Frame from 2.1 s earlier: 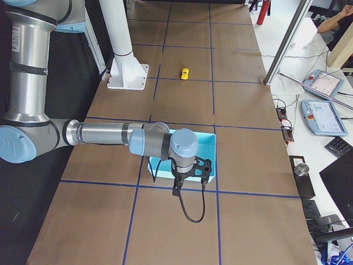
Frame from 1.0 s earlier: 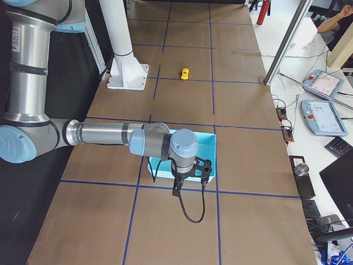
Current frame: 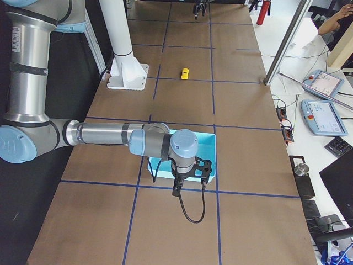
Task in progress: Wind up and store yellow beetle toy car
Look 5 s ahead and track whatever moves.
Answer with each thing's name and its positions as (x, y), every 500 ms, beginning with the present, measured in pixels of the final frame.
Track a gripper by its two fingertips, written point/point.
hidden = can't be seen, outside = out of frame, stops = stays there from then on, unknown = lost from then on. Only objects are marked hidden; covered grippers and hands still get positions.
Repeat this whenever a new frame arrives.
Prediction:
robot's left gripper: (203, 21)/(197, 24) (197, 39)/(188, 40) (194, 52)/(184, 52) (197, 57)/(185, 56) (196, 63)/(184, 62) (195, 70)/(183, 69) (194, 76)/(182, 75) (190, 78)/(179, 76) (191, 78)/(180, 77) (190, 79)/(183, 78) (190, 78)/(183, 77)

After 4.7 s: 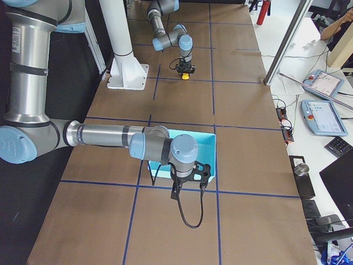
yellow beetle toy car: (185, 74) (187, 72) (190, 73) (193, 75) (193, 75) (193, 76) (193, 75) (193, 74) (194, 72) (193, 70) (192, 69)
robot's left gripper: (190, 79)/(183, 78) (191, 77)/(185, 77) (196, 78)/(189, 78) (197, 81)/(191, 81) (198, 82)/(191, 82) (197, 82)/(191, 82) (197, 81)/(191, 81) (198, 79)/(191, 79) (197, 78)/(191, 78) (197, 76)/(191, 76) (196, 74)/(190, 74)
robot's right gripper: (181, 175)/(176, 194) (181, 173)/(176, 193) (176, 173)/(169, 193) (163, 176)/(153, 196) (161, 179)/(150, 199) (157, 191)/(145, 212) (159, 193)/(147, 214) (166, 189)/(156, 210) (167, 183)/(159, 204) (161, 182)/(156, 203) (166, 178)/(163, 199)

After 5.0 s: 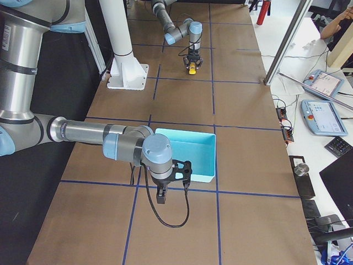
yellow beetle toy car: (192, 68) (191, 67) (190, 65) (189, 63) (189, 64) (189, 72) (190, 89) (192, 105) (194, 121) (195, 132) (195, 132)
robot's left gripper: (196, 74)/(190, 74) (196, 73)/(189, 72) (194, 71)/(188, 70) (193, 69)/(187, 69) (193, 69)/(187, 68) (194, 68)/(185, 67) (195, 68)/(184, 66) (199, 62)/(188, 61) (207, 47)/(197, 48) (211, 33)/(202, 35) (208, 21)/(201, 24)
robot's right gripper: (166, 178)/(163, 199) (166, 178)/(163, 199) (166, 176)/(164, 197) (169, 174)/(167, 195) (168, 174)/(166, 195) (168, 173)/(167, 194) (168, 174)/(167, 194) (168, 174)/(166, 194) (168, 174)/(166, 194) (168, 173)/(167, 194) (170, 169)/(169, 189)

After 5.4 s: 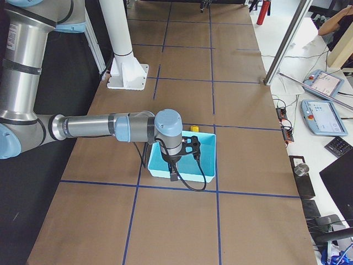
robot's left gripper: (208, 13)/(203, 17) (207, 6)/(206, 10) outside/(205, 4) outside/(203, 4) (201, 0)/(201, 5) (201, 1)/(201, 6) stops
robot's right gripper: (173, 159)/(175, 178) (185, 134)/(193, 148) (186, 120)/(201, 127) (184, 119)/(200, 122) (185, 125)/(200, 127) (184, 126)/(198, 127) (184, 127)/(198, 128) (185, 130)/(199, 130) (187, 131)/(201, 131) (188, 131)/(202, 132) (191, 133)/(199, 133)

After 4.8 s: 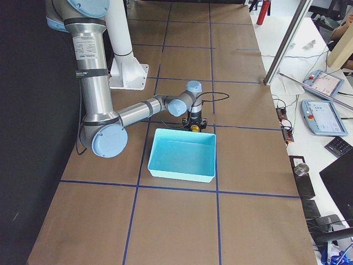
yellow beetle toy car: (195, 132) (196, 126) (187, 118) (176, 130) (176, 139) (178, 148) (179, 158) (180, 160) stops
robot's right gripper: (189, 132)/(201, 133) (192, 127)/(199, 127) (184, 114)/(192, 114) (172, 128)/(180, 128) (168, 150)/(177, 151) (171, 158)/(179, 159) (176, 158)/(184, 159) (177, 158)/(185, 159) (176, 158)/(184, 160) (175, 156)/(188, 158) (171, 150)/(187, 153)

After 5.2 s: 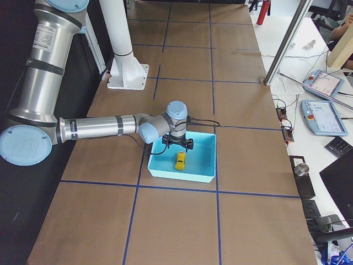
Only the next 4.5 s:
robot's right gripper: (170, 148)/(186, 151) (164, 149)/(180, 157) (159, 163)/(166, 181) (173, 167)/(166, 185) (178, 169)/(168, 186) (178, 171)/(168, 188) (178, 166)/(170, 185) stops

